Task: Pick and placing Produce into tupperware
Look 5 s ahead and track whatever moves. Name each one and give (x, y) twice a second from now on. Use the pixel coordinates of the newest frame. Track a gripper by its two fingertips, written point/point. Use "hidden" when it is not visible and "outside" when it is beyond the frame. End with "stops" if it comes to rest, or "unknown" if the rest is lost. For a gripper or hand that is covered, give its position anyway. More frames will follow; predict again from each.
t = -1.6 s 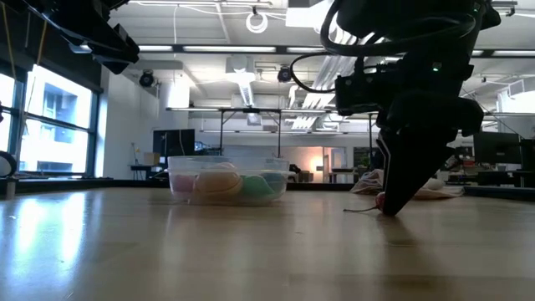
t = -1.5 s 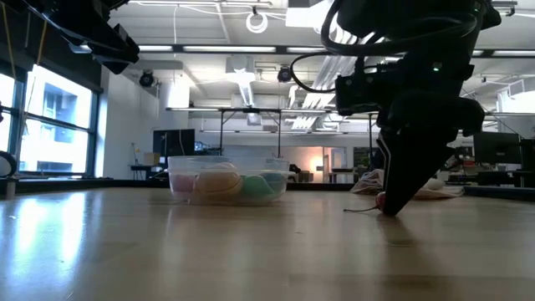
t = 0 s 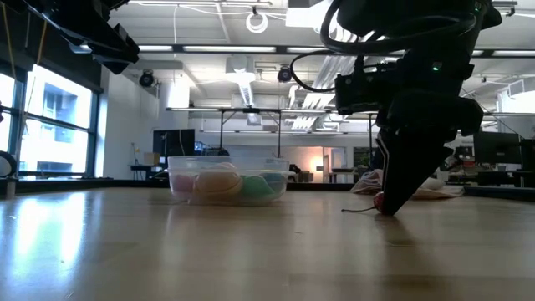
red cherry with stem: (383, 202) (351, 142) hidden hidden hidden hidden hidden hidden hidden hidden hidden
robot's right gripper: (384, 215)/(383, 212) (370, 185)/(370, 184) (278, 62)/(282, 65) (231, 146)/(235, 147) (231, 163)/(235, 164) (232, 163)/(237, 164) (231, 163)/(239, 164) (231, 131)/(238, 134) outside (276, 58)/(276, 58) outside

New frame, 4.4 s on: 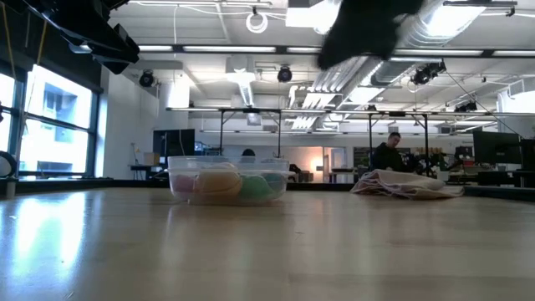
robot's left gripper: (138, 60)/(129, 51) (138, 60)/(129, 51) (138, 60)/(129, 51) (138, 60)/(129, 51) (138, 60)/(129, 51) (138, 61)/(129, 51) (138, 60)/(129, 51) (138, 60)/(129, 51) (138, 60)/(129, 51) (158, 33)/(150, 22) outside
robot's right gripper: (321, 67)/(321, 67) (291, 3)/(291, 3) outside outside outside (437, 9)/(437, 9) (416, 76)/(416, 76) stops

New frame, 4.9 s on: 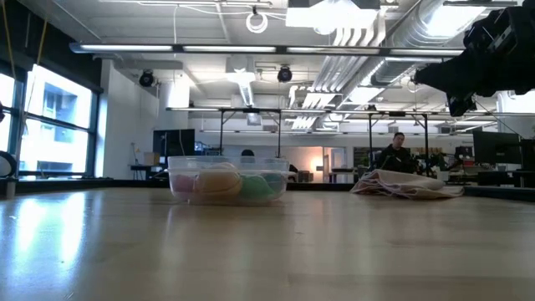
robot's left gripper: outside outside outside (131, 24)/(131, 24) (144, 95)/(144, 95) stops

